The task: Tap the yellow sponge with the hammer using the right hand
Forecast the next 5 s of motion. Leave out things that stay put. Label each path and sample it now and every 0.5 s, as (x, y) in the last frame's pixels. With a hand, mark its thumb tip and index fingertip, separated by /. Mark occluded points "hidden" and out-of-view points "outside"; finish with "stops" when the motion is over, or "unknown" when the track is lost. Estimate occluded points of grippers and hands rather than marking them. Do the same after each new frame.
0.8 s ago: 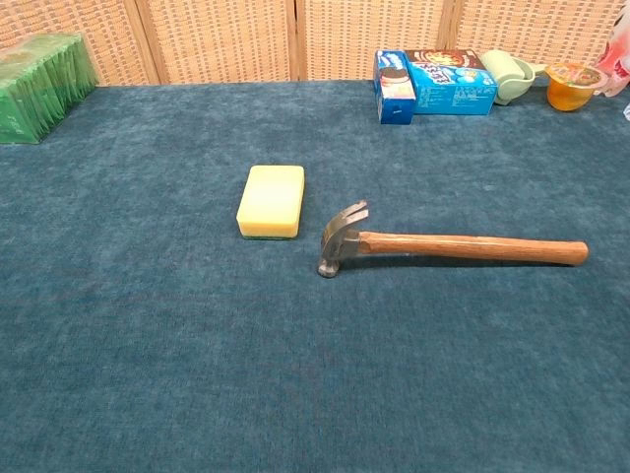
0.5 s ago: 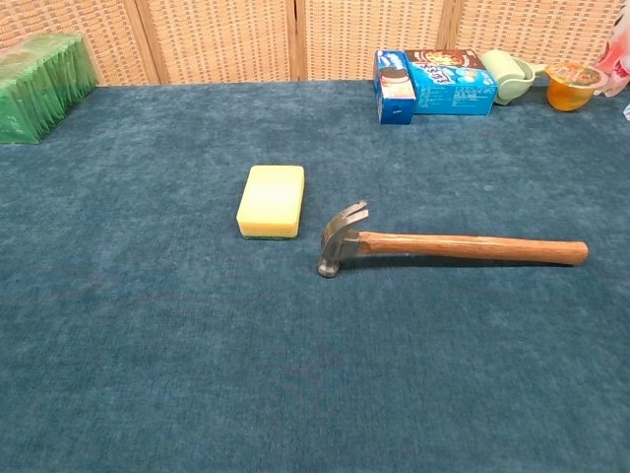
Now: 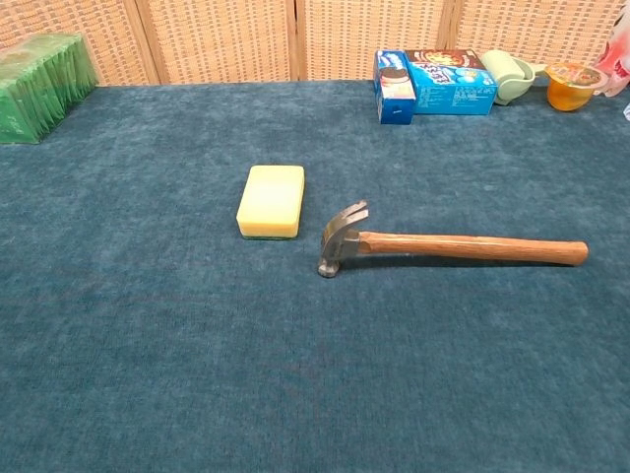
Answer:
claw hammer with wooden handle: (445, 246) (445, 246) (445, 246) (445, 246) (445, 246) (445, 246) (433, 226) (417, 167) (397, 141) (388, 174) (385, 161)
right five-fingered robot hand: outside outside (605, 225)/(572, 180) (538, 246)/(507, 205) (489, 259)/(466, 220) (455, 264)/(448, 237) (419, 243)/(432, 221) (391, 188)/(414, 159) (370, 159)/(395, 131) (365, 193)/(380, 167) (362, 179)/(380, 153)

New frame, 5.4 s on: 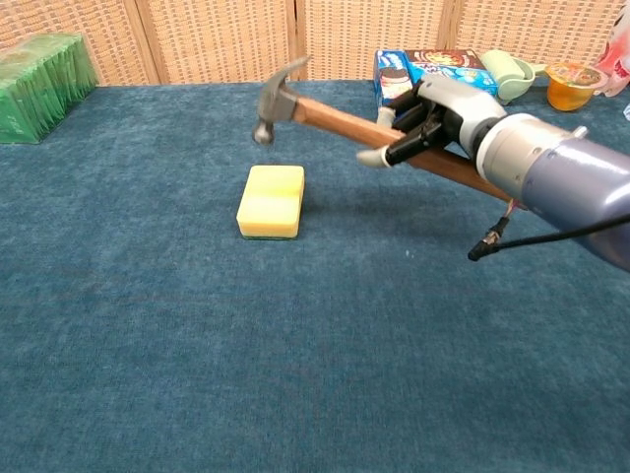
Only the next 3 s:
claw hammer with wooden handle: (384, 138) (396, 181) (431, 142) (514, 184) (539, 210) stops
right five-fingered robot hand: (359, 157)/(383, 129) (374, 199)/(386, 174) (411, 163)/(430, 134) (493, 204)/(504, 170) (531, 215)/(511, 165) (568, 188)/(546, 117) outside

